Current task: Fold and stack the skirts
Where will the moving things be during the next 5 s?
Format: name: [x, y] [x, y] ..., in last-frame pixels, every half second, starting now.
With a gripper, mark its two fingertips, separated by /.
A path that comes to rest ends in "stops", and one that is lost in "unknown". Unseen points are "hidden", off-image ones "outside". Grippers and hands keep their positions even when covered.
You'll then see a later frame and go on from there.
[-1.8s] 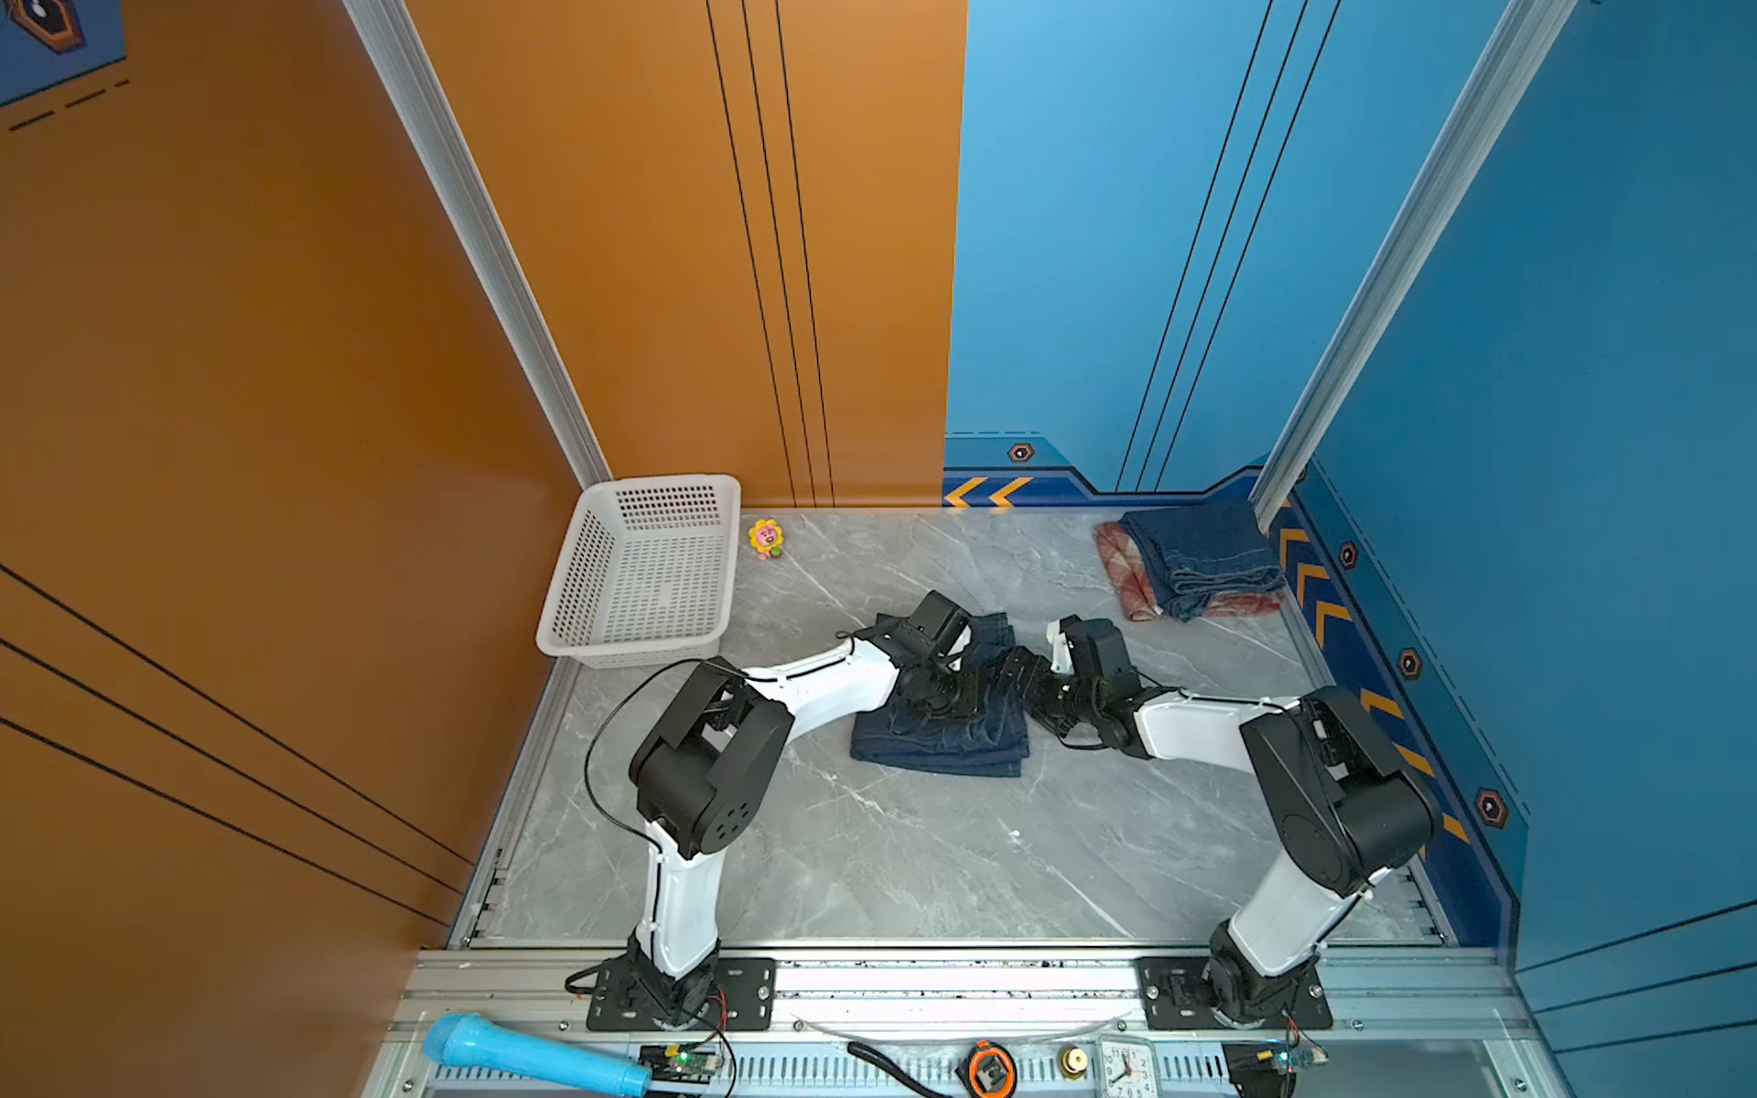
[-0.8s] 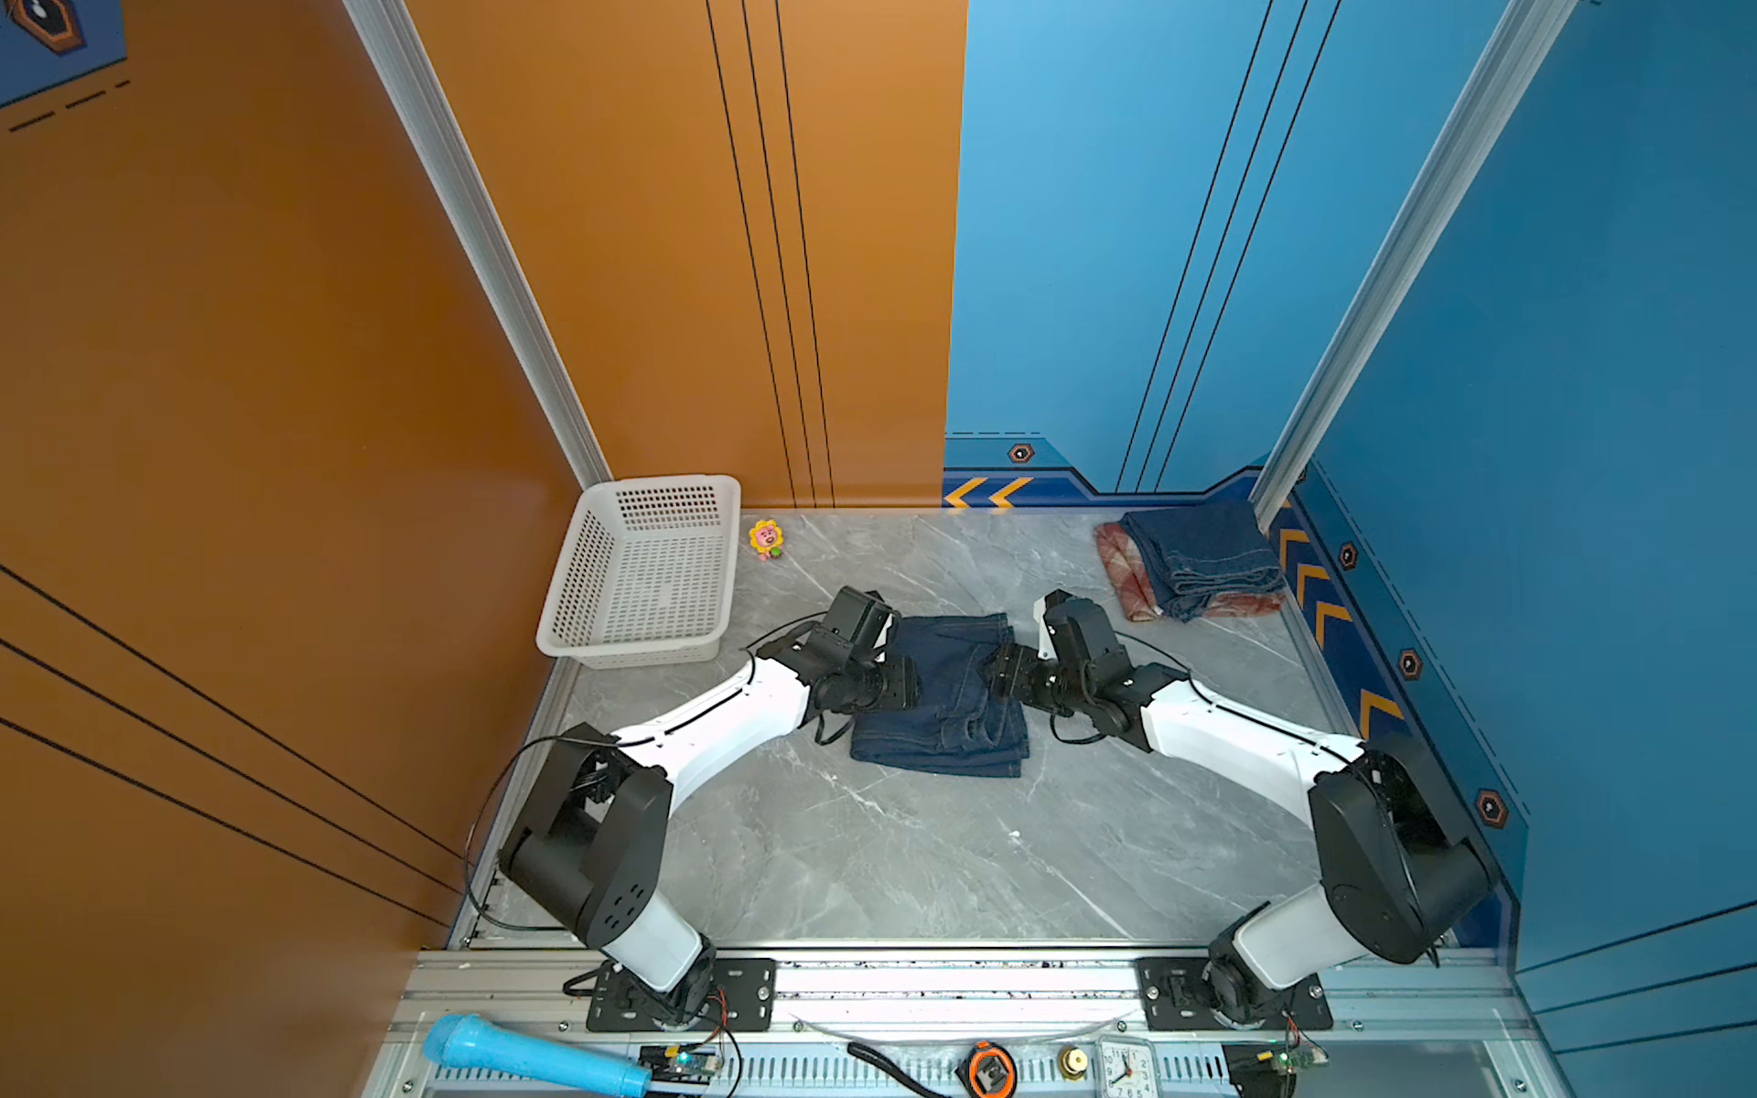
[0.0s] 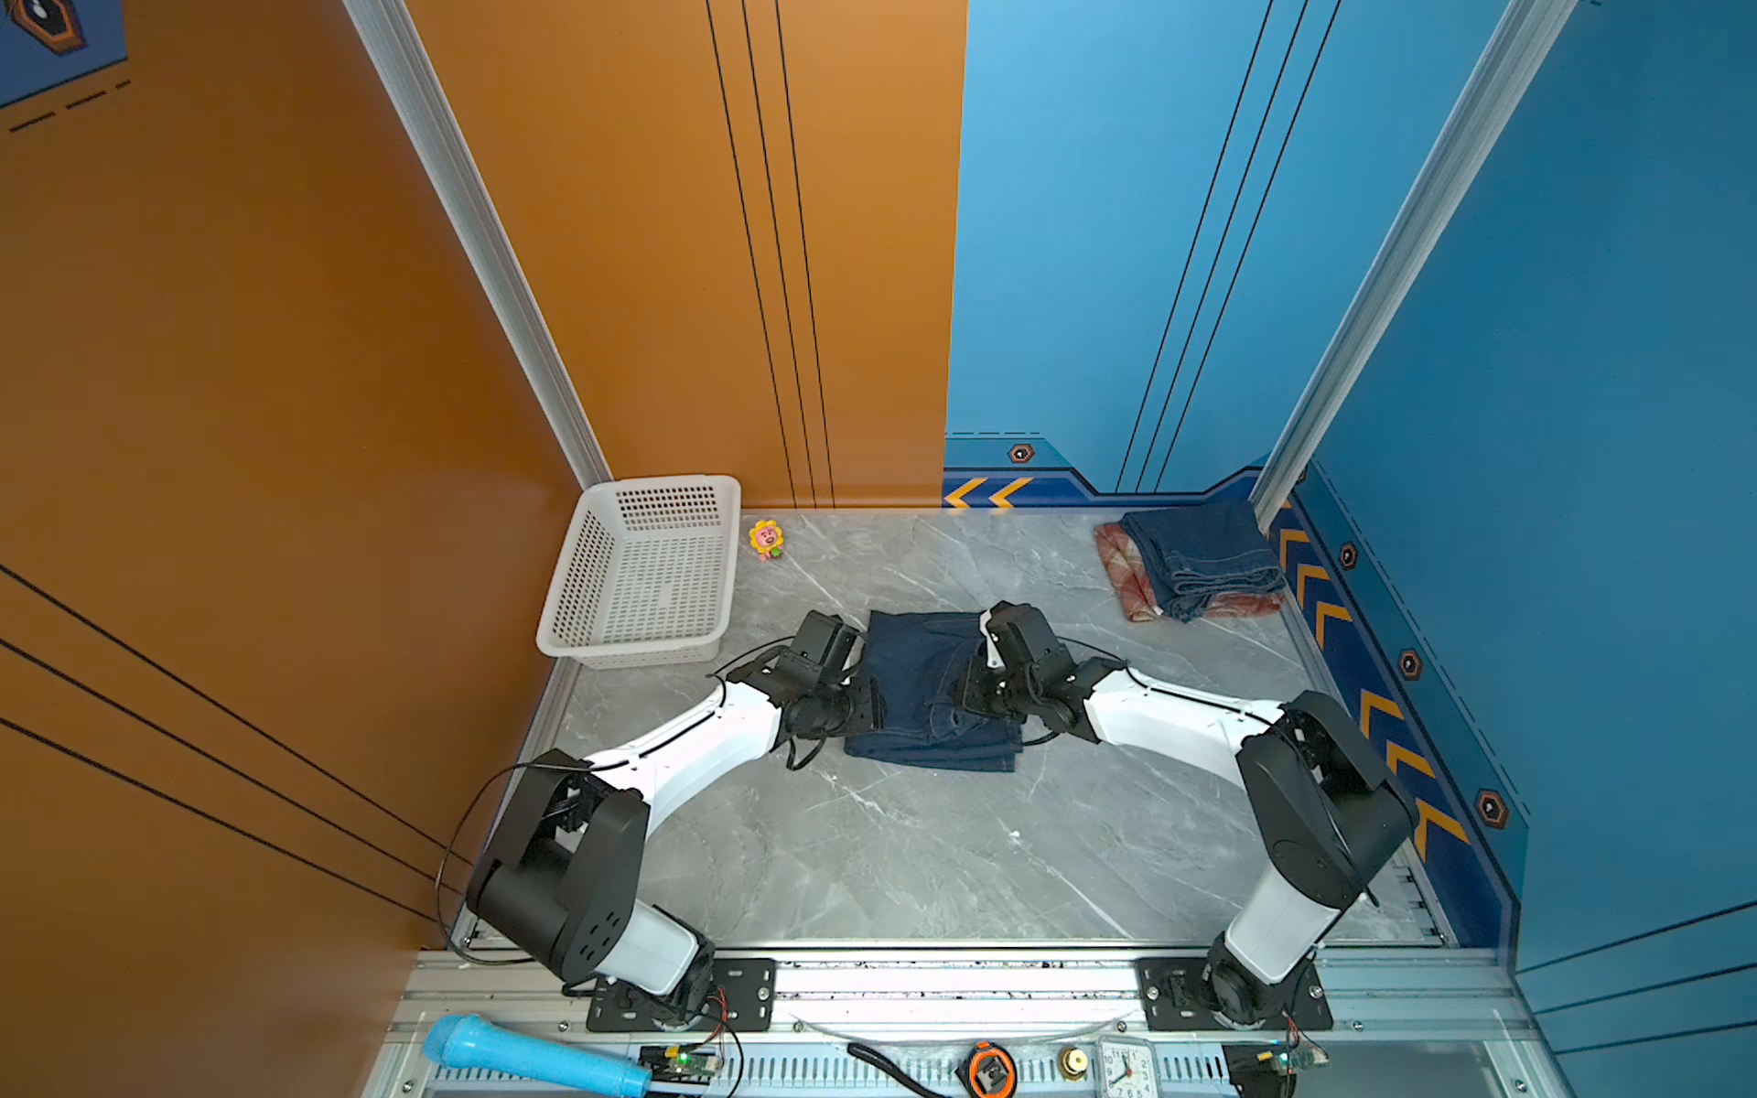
robot's left gripper: [846, 715]/[884, 709] [834, 705]/[872, 696] [843, 707]/[882, 699] [940, 694]/[981, 704] [969, 714]/[1001, 728] [976, 717]/[978, 718] [986, 684]/[988, 685] [991, 711]/[992, 712] [979, 683]/[1017, 692] [941, 709]/[966, 713] [967, 723]/[989, 729]
robot's right gripper: [953, 690]/[954, 691] [973, 675]/[974, 675] [982, 686]/[1013, 703] [1020, 677]/[1051, 697] [1013, 692]/[1032, 707] [1011, 703]/[1012, 704] [1001, 704]/[1002, 705] [1002, 693]/[1016, 706] [1018, 679]/[1051, 709] [978, 668]/[1016, 696] [972, 673]/[1005, 691]

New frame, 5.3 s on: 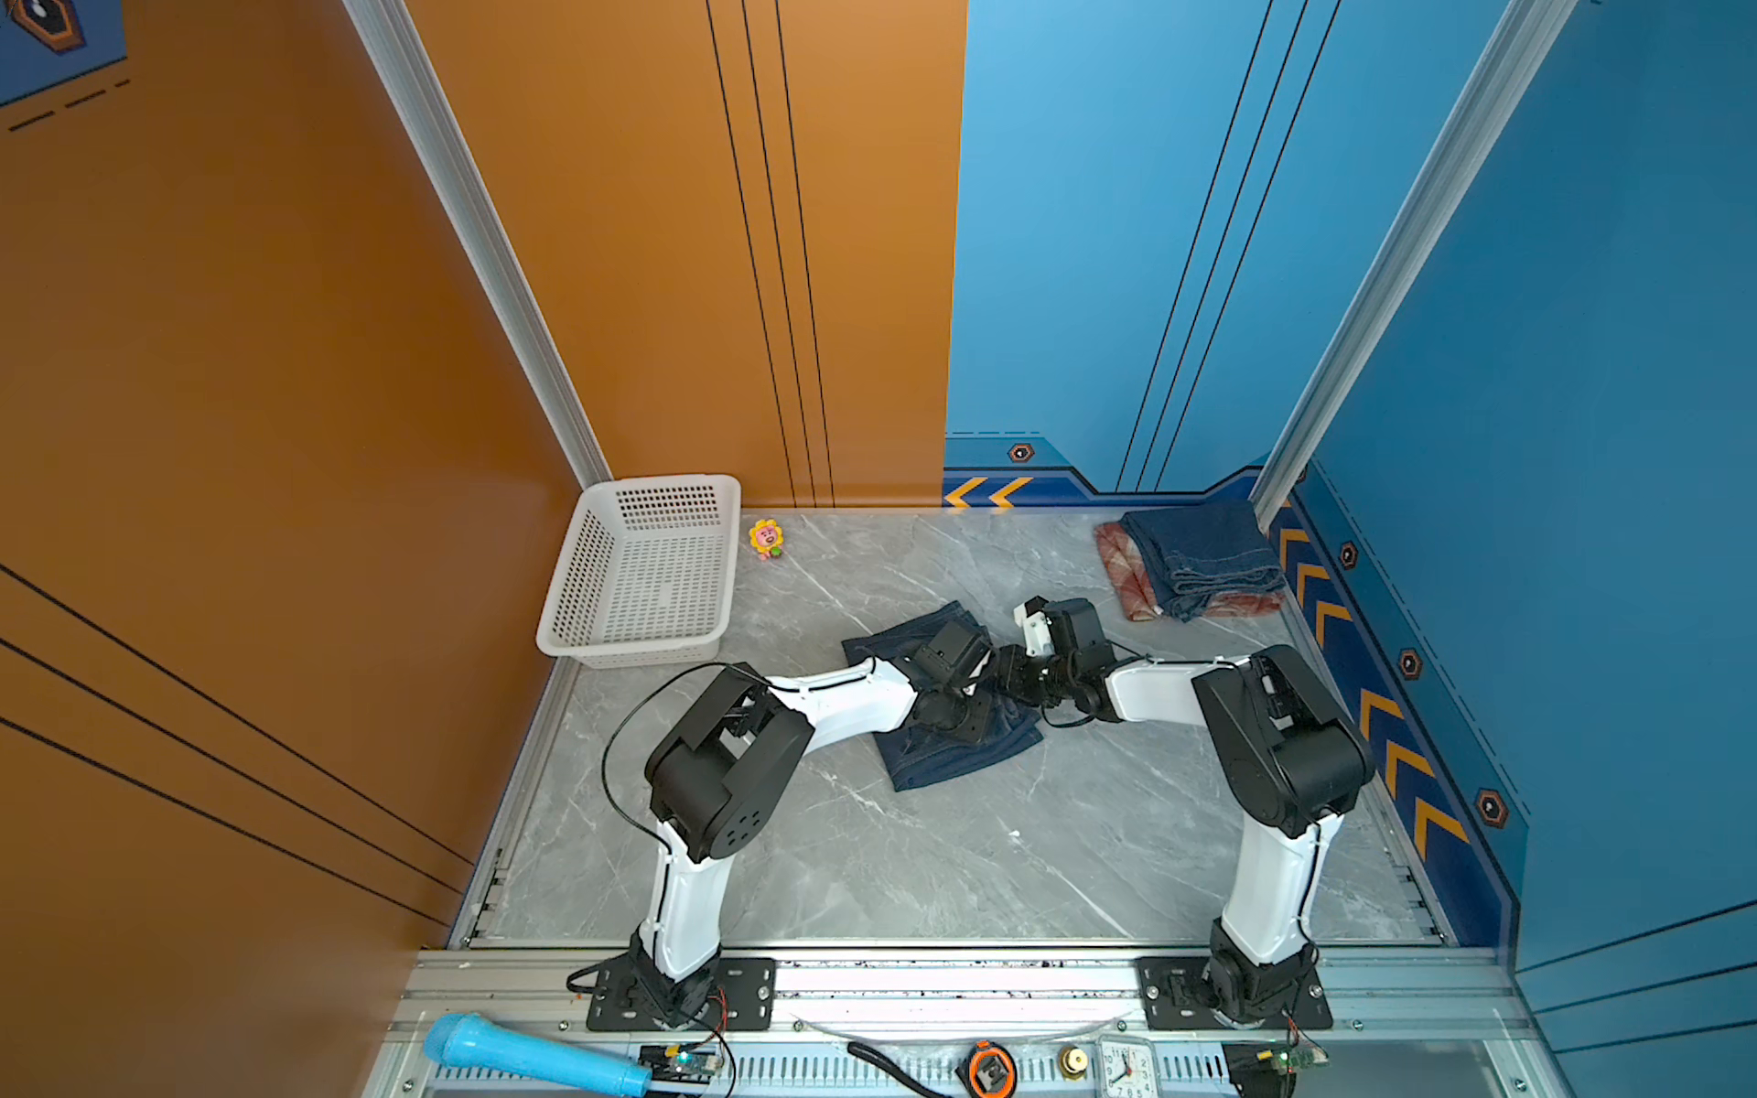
folded dark denim skirt: [942, 697] [966, 711] [1002, 705] [1098, 618] [1178, 544] [1189, 501] [1187, 477] [1183, 525] [1190, 544] stops
robot's left gripper: [966, 723]/[987, 728] [904, 701]/[930, 703] [878, 677]/[908, 674] [875, 666]/[905, 662] [910, 653]/[972, 674] [910, 645]/[970, 676] [913, 645]/[972, 674] [922, 635]/[980, 660] [921, 637]/[979, 659] [918, 637]/[977, 657] [902, 630]/[963, 650]
robot's right gripper: [975, 679]/[990, 686] [1006, 702]/[1011, 704] [1042, 673]/[1047, 677] [1130, 557]/[1134, 563] [1260, 458]/[1262, 465] [1266, 414]/[1267, 422] [1244, 422]/[1244, 429] [1235, 499]/[1234, 505] [1241, 552]/[1241, 564] [1236, 557]/[1234, 595] [1231, 546]/[1226, 602]

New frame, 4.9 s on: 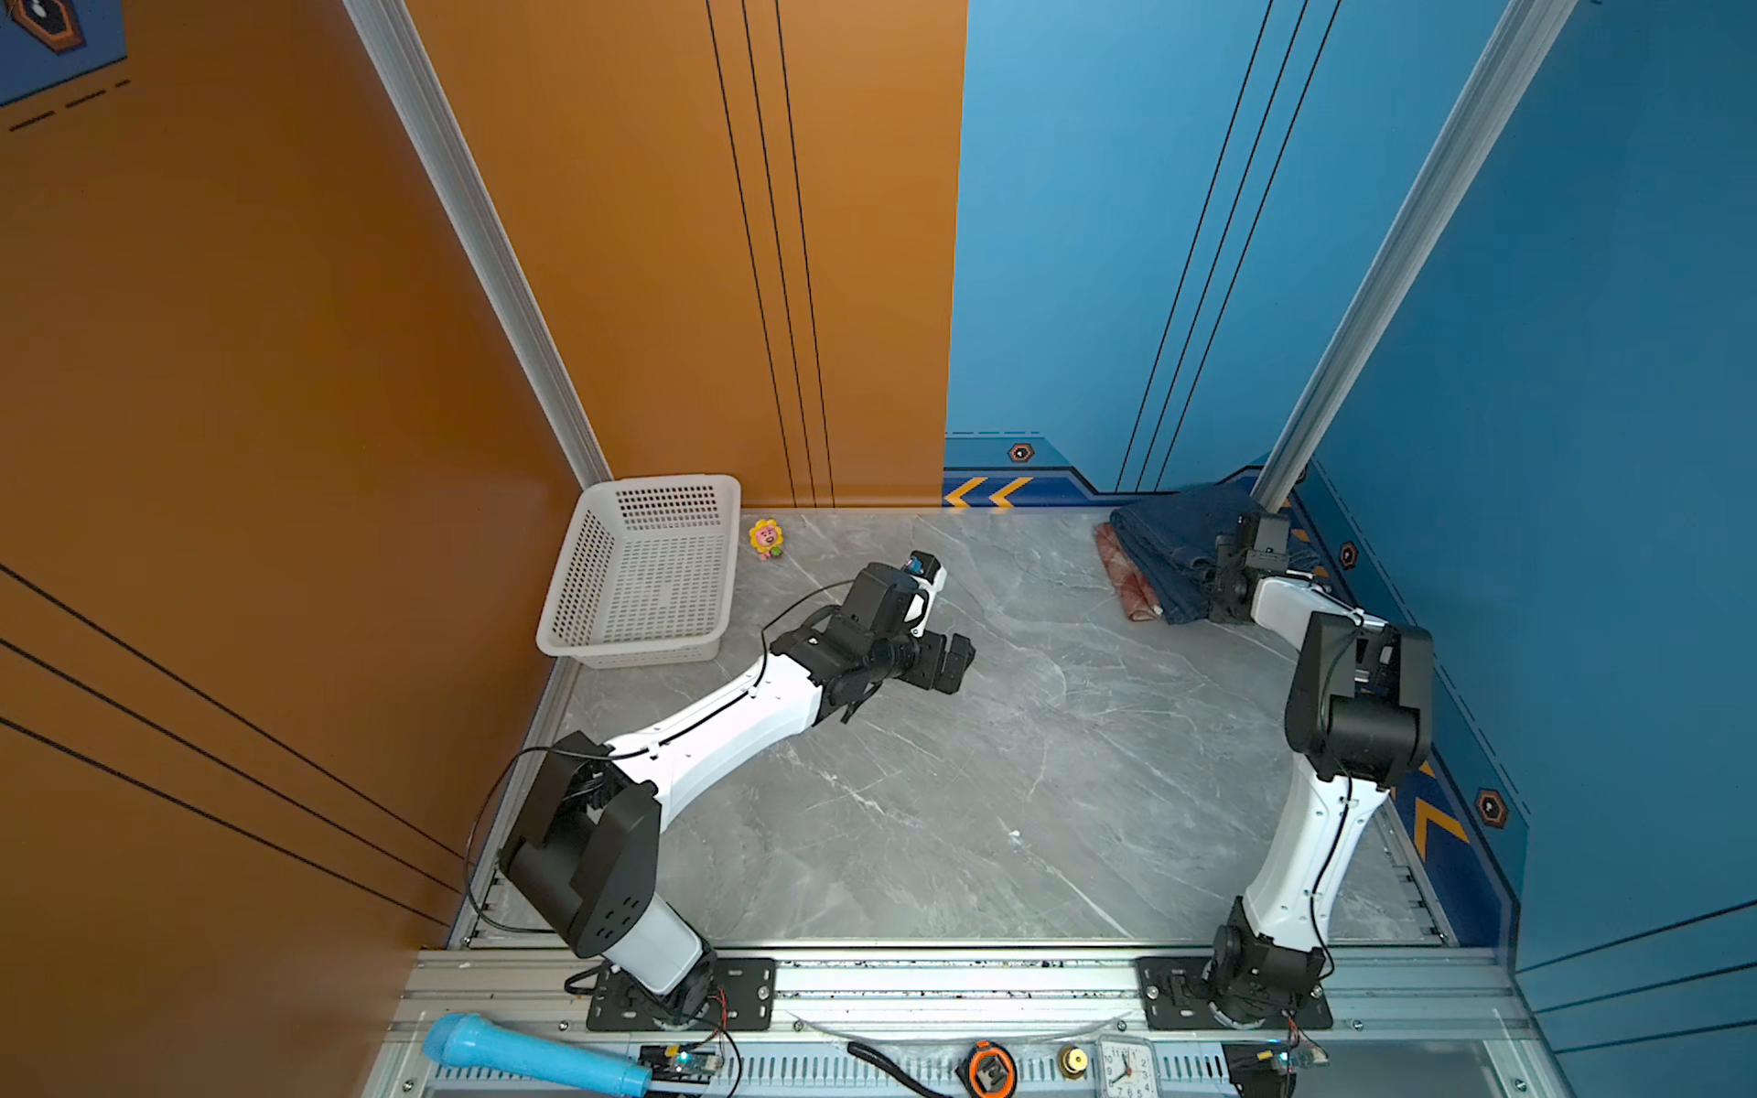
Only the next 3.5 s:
robot's left gripper: [910, 633]/[970, 653] [802, 576]/[872, 585] [718, 578]/[793, 572] [673, 612]/[747, 596] [665, 645]/[735, 636] [681, 651]/[747, 647] [682, 681]/[747, 676] [682, 667]/[746, 661]
robot's right gripper: [1231, 550]/[1226, 602] [1233, 524]/[1238, 583] [1238, 489]/[1265, 546] [1190, 532]/[1262, 556] [1164, 662]/[1235, 677] [1156, 654]/[1226, 667] stops

